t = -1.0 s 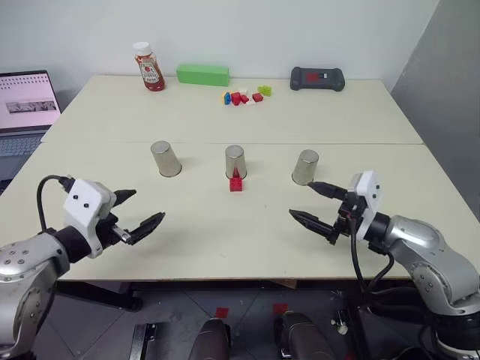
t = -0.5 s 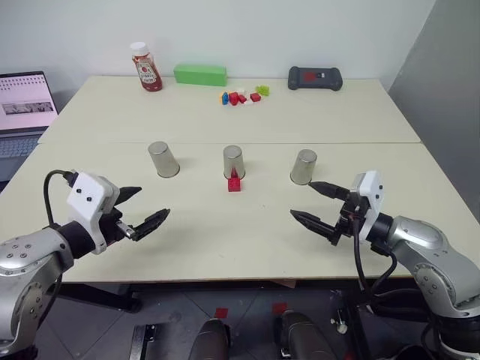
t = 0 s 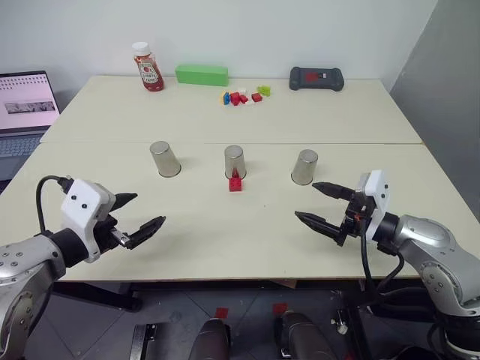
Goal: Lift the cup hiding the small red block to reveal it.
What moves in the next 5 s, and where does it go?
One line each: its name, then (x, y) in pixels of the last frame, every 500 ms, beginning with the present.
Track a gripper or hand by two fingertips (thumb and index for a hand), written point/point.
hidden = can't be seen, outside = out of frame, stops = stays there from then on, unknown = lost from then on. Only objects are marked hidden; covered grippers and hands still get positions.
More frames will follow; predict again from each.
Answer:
metal cup: (235, 161) (235, 161) (235, 161) (235, 168) (211, 167) (172, 152) (162, 160) (160, 161) (160, 161) (163, 160) (157, 142)
metal cup: (165, 159) (165, 159) (165, 159) (165, 159) (188, 161) (226, 162) (236, 159) stops
small red block: (235, 184) (235, 184) (235, 184) (235, 184) hidden hidden hidden hidden hidden hidden (169, 168)
left gripper: (137, 195)/(166, 218) (135, 188)/(162, 212) (138, 190)/(164, 214) (139, 191)/(165, 215) (142, 192)/(168, 215) (136, 187)/(163, 207) (121, 175)/(152, 188) (137, 163)/(165, 172) (146, 159)/(173, 163) (153, 156)/(177, 160) (144, 138)/(171, 140)
right gripper: (312, 184)/(295, 212) (314, 195)/(298, 222) (315, 201)/(299, 228) (313, 203)/(298, 232) (310, 204)/(295, 233) (301, 202)/(287, 232) (282, 192)/(270, 224) (270, 191)/(259, 224) (266, 189)/(256, 224) (264, 190)/(253, 224) (262, 192)/(252, 227)
hand on the left: outside outside outside outside (194, 147)/(185, 129) (212, 172)/(206, 157) outside outside outside outside outside
hand on the right: outside outside outside (246, 175)/(222, 161) (219, 178)/(203, 165) (249, 156)/(241, 136) (419, 143)/(415, 134) outside outside outside outside

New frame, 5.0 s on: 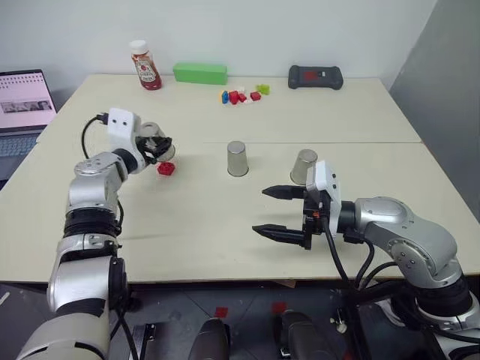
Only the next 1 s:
metal cup: (157, 142) (126, 157) (127, 166)
left gripper: (144, 138)/(171, 140) (115, 152)/(139, 154) (113, 157)/(143, 159)

